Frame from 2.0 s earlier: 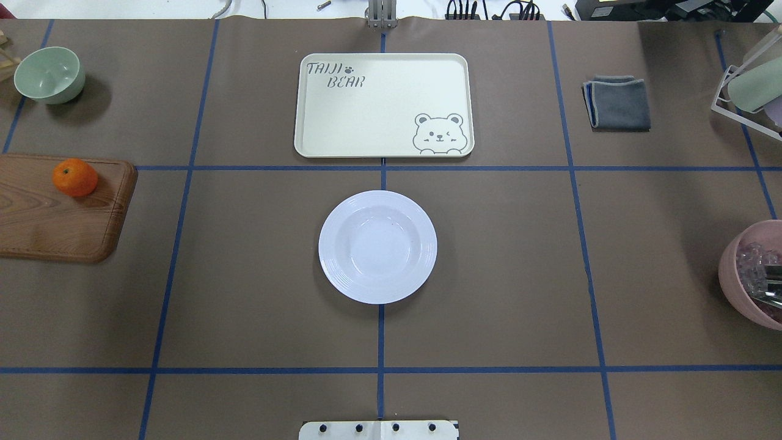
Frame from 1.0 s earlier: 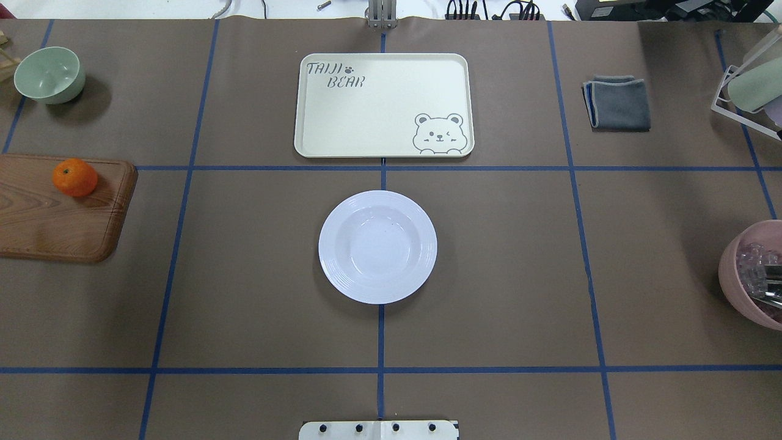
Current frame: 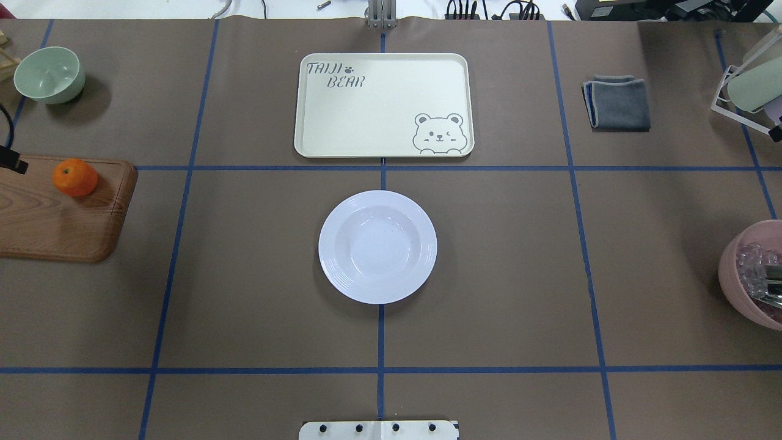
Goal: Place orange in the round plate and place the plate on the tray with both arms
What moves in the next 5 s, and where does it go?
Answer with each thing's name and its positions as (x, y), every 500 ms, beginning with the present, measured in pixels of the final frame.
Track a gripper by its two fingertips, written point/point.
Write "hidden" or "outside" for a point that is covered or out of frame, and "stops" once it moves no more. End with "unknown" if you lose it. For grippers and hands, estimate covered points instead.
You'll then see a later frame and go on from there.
orange: (76, 177) (76, 177) (76, 177) (76, 177) (76, 177) (113, 170) (164, 165) (247, 194) (330, 223) (382, 246) (381, 249)
robot's left gripper: outside/(23, 168) (43, 165)/(85, 176) (49, 165)/(89, 177) (51, 170)/(90, 183) (58, 170)/(94, 183) (73, 167)/(104, 176) (155, 163)/(189, 163) (296, 212)/(333, 207) (365, 234)/(401, 230) (363, 244)/(398, 240) (351, 238)/(395, 232)
robot's right gripper: (767, 142)/outside (766, 143)/outside (765, 143)/outside (764, 144)/outside (761, 146)/outside (758, 147)/outside (755, 148)/outside (748, 150)/outside (737, 152)/(779, 141) (648, 141)/(692, 136) (543, 161)/(591, 161)

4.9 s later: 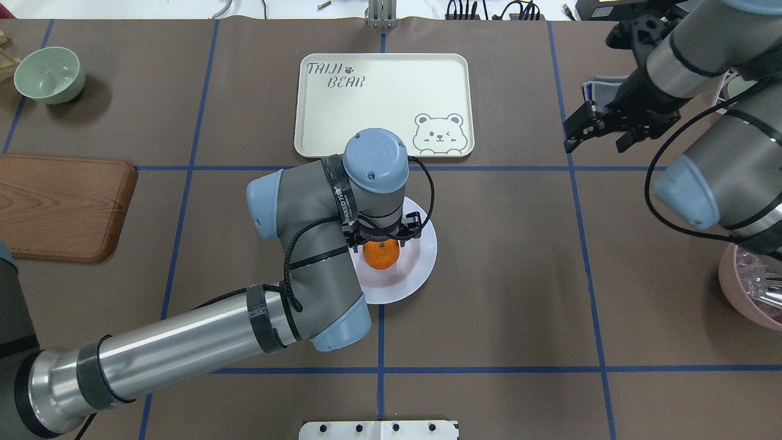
orange: (381, 249) (381, 249) (381, 249) (381, 249) (381, 249) (381, 249) (369, 246) (362, 207) (356, 163) (367, 102) (379, 76)
white round plate: (378, 247) (378, 247) (378, 247) (378, 247) (378, 247) (378, 247) (367, 244) (366, 212) (368, 176) (373, 117) (381, 88)
robot's left gripper: (356, 244)/(398, 239) (294, 195)/(342, 186) (181, 155)/(232, 149) (150, 139)/(201, 132) (145, 134)/(196, 127) (143, 134)/(195, 127) (143, 134)/(194, 126) (141, 134)/(193, 127) (139, 132)/(191, 124) (130, 123)/(182, 114) (120, 122)/(174, 113)
robot's right gripper: (567, 151)/(613, 151) (478, 195)/(524, 196) (427, 208)/(469, 219) (419, 194)/(447, 217) (412, 212)/(436, 235) (407, 228)/(430, 250) (400, 240)/(411, 250) (395, 232)/(397, 234) (406, 186)/(407, 188) (407, 134)/(408, 136) (404, 110)/(404, 112)

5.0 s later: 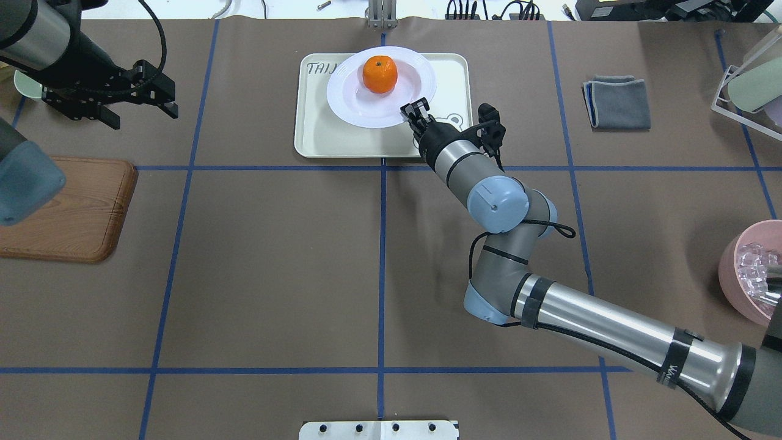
robot's left gripper: (120, 122)/(174, 113) (121, 122)/(175, 113) (121, 121)/(175, 112) (120, 121)/(174, 111) (118, 119)/(172, 110) (85, 102)/(139, 103) (1, 89)/(55, 103) outside outside outside outside
robot's right gripper: (404, 109)/(404, 112) (405, 111)/(405, 114) (400, 118)/(403, 129) (412, 120)/(420, 156) (442, 152)/(454, 187) (496, 145)/(526, 165) (629, 105)/(668, 108) (766, 110)/outside outside outside outside

